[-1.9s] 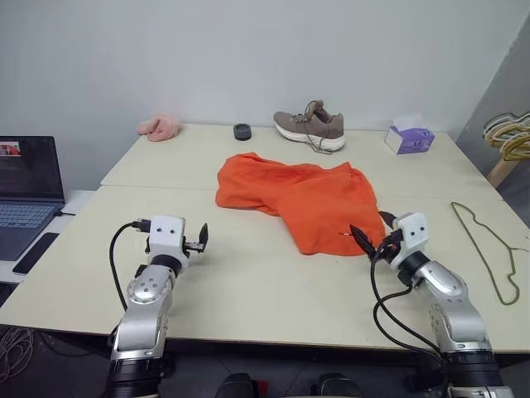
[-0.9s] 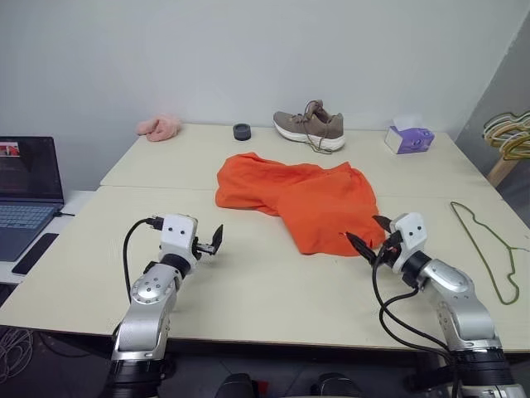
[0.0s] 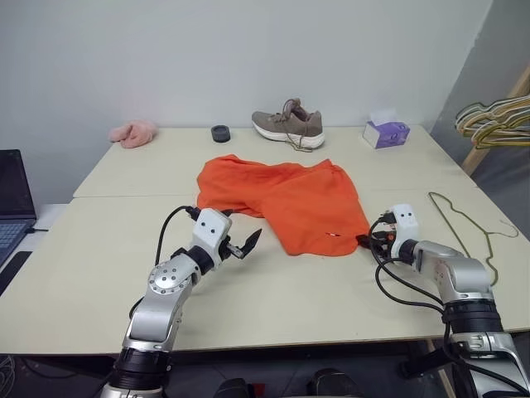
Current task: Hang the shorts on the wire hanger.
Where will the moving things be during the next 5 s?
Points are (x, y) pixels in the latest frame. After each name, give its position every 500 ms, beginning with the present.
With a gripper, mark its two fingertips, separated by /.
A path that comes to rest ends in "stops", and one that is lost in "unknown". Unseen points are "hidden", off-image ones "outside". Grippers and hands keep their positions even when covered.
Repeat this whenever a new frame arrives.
orange shorts: (288, 200) (269, 209) (265, 216) (260, 223) (257, 223) (243, 212) (240, 208) (253, 210) (270, 214) (268, 167) (233, 75)
olive green wire hanger: (469, 235) (460, 231) (459, 230) (457, 228) (455, 227) (451, 224) (452, 224) (454, 225) (453, 225) (445, 218) (435, 209)
left gripper: (234, 210)/(262, 228) (234, 206)/(263, 226) (257, 235)/(278, 261) (279, 263)/(294, 296) (279, 279)/(285, 287) (244, 262)/(247, 264) (228, 256)/(230, 258) (236, 260)/(238, 263) (229, 226)/(230, 230) (238, 157)/(239, 161) outside
right gripper: (355, 237)/(359, 235) (312, 257)/(316, 255) (319, 280)/(319, 263) (327, 304)/(323, 271) (327, 284)/(326, 251) (318, 241)/(318, 218) (303, 216)/(304, 209) (325, 214)/(326, 211) (338, 225)/(339, 221) (329, 182)/(330, 177) outside

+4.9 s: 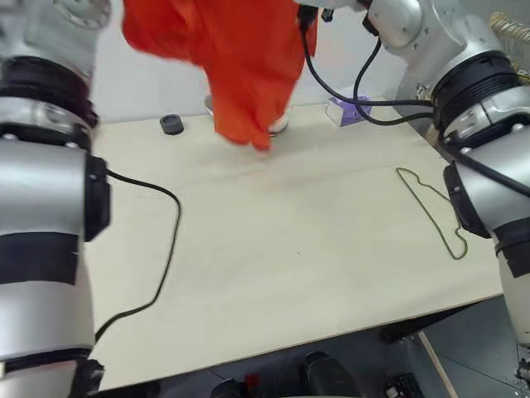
orange shorts: (232, 46) (238, 191) (256, 225) (270, 256) (268, 267) (267, 273) (263, 274) (264, 268) (266, 262) stops
olive green wire hanger: (436, 210) (431, 208) (449, 220) (465, 231) (465, 231) (466, 231) (461, 226) (452, 222) (443, 218) stops
left gripper: outside (212, 234)/(213, 238) (212, 277)/(213, 280) (212, 319)/(214, 323) (219, 301)/(215, 335) (229, 249)/(237, 287) (241, 236)/(250, 271) (236, 235)/(246, 269) (231, 233)/(241, 267) (245, 230)/(254, 265) (264, 228)/(272, 266)
right gripper: outside (290, 212)/(291, 209) (318, 261)/(319, 257) (343, 302)/(343, 298) (353, 305)/(338, 270) (333, 255)/(337, 216) (320, 224)/(341, 201) (322, 216)/(335, 201) (323, 207)/(328, 202) (356, 206)/(370, 199) (409, 206)/(439, 194)

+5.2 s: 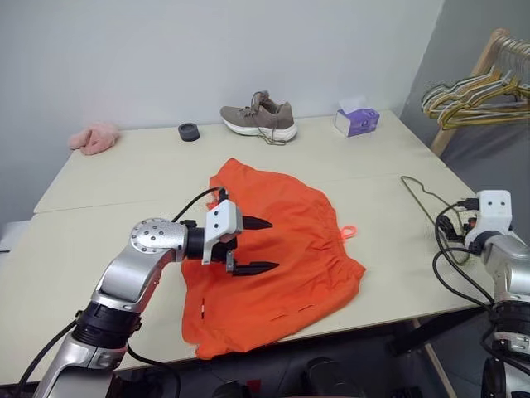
olive green wire hanger: (441, 217) (429, 217) (419, 226) (375, 187) (315, 182) (295, 178) (287, 182) (279, 186) (282, 215) (291, 227) (309, 233)
left gripper: (273, 225)/(280, 265) (279, 224)/(284, 265) (276, 221)/(282, 261) (235, 173)/(256, 200) (248, 203)/(263, 228) (254, 220)/(267, 245) (263, 233)/(265, 236) (253, 235)/(255, 238) (238, 238)/(240, 241) (243, 241)/(245, 244) (241, 239)/(244, 245)
right gripper: (439, 216)/(470, 207) (440, 228)/(455, 225) (436, 238)/(440, 236) (413, 190)/(417, 187) (347, 166)/(349, 162) (327, 157)/(330, 153) (321, 158)/(323, 154) (314, 192)/(329, 159) (331, 232)/(341, 192) (321, 249)/(324, 225) (336, 250)/(338, 246)

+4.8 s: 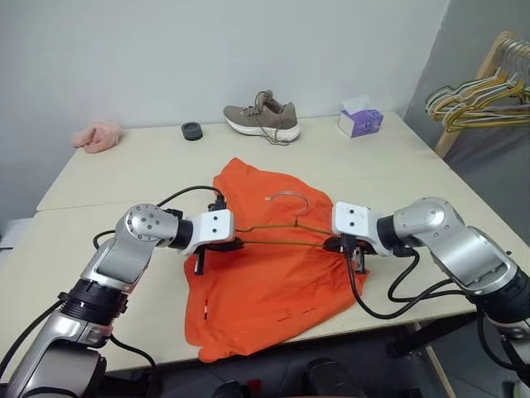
orange shorts: (270, 261) (269, 261) (268, 262) (265, 263) (264, 263) (262, 263) (259, 264) (255, 266) (251, 268) stops
olive green wire hanger: (291, 232) (334, 235) (377, 238) (411, 242) (389, 246) (367, 250) (361, 249) (360, 257) (360, 265) (360, 270) (359, 260)
left gripper: (243, 242)/(244, 245) (239, 234)/(244, 245) (235, 227)/(244, 245) (234, 221)/(244, 245) (227, 218)/(238, 242) (220, 216)/(233, 239) (219, 221)/(231, 244) (221, 227)/(232, 251) (223, 233)/(233, 258) (225, 234)/(236, 260) (230, 231)/(240, 256)
right gripper: (322, 246)/(324, 242) (358, 256)/(360, 252) (394, 266)/(396, 262) (421, 275)/(423, 272) (400, 280)/(402, 277) (379, 285)/(382, 282) (375, 285)/(377, 281) (376, 295)/(378, 292) (377, 306)/(378, 303) (378, 309)/(380, 305) (374, 298)/(375, 295)

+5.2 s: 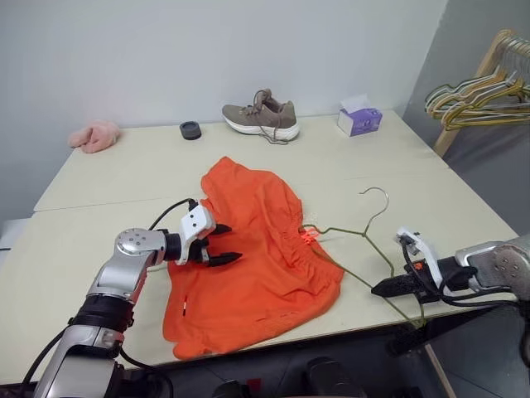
orange shorts: (250, 265) (248, 262) (243, 255) (246, 246) (243, 232) (249, 221) (241, 229) (229, 243) (225, 243) stops
olive green wire hanger: (358, 253) (361, 258) (342, 247) (330, 229) (320, 213) (313, 192) (290, 205) (277, 218) (278, 220) (278, 221) (273, 221)
left gripper: (232, 229)/(243, 255) (233, 225)/(243, 251) (240, 234)/(251, 261) (250, 246)/(260, 274) (249, 239)/(259, 266) (230, 196)/(244, 224) (212, 146)/(228, 179) (229, 168)/(233, 204) (219, 165)/(226, 200) (210, 185)/(210, 220) (237, 197)/(233, 235)
right gripper: (370, 292)/(372, 289) (374, 300)/(376, 297) (348, 285)/(350, 282) (329, 262)/(330, 260) (315, 247)/(317, 244) (319, 225)/(321, 221) (316, 228)/(318, 225) (310, 229)/(311, 226) (311, 235)/(312, 231) (312, 235)/(314, 232) (306, 235)/(308, 232)

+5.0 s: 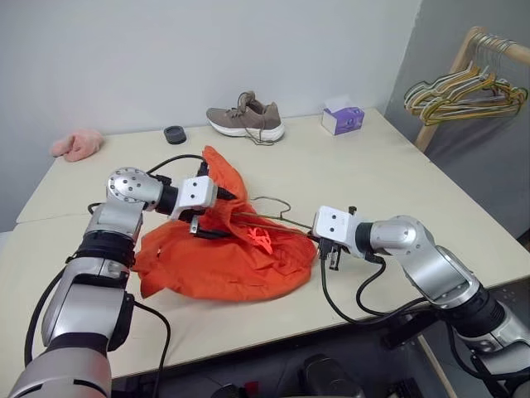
orange shorts: (225, 240) (219, 251) (218, 250) (216, 247) (218, 245) (222, 245) (240, 259) (244, 257) (246, 257) (250, 259) (263, 260)
olive green wire hanger: (273, 221) (270, 221) (271, 210) (267, 190) (267, 180) (267, 172) (261, 186) (257, 208) (257, 208) (256, 219) (266, 228)
left gripper: (237, 197)/(233, 235) (229, 211)/(229, 233) (232, 226)/(233, 229) (233, 216)/(234, 219) (233, 211)/(234, 214) (236, 209)/(237, 212) (227, 227)/(228, 231) (214, 244)/(214, 247) (213, 242)/(213, 245) (209, 245)/(209, 248) (223, 252)/(224, 255)
right gripper: (306, 235)/(308, 232) (303, 237)/(305, 231) (314, 241)/(318, 223) (337, 254)/(352, 225) (313, 256)/(328, 233) (298, 250)/(304, 245) (321, 229)/(325, 226) (327, 224)/(330, 221) (329, 222)/(332, 219) (332, 224)/(335, 221) (311, 231)/(315, 225)

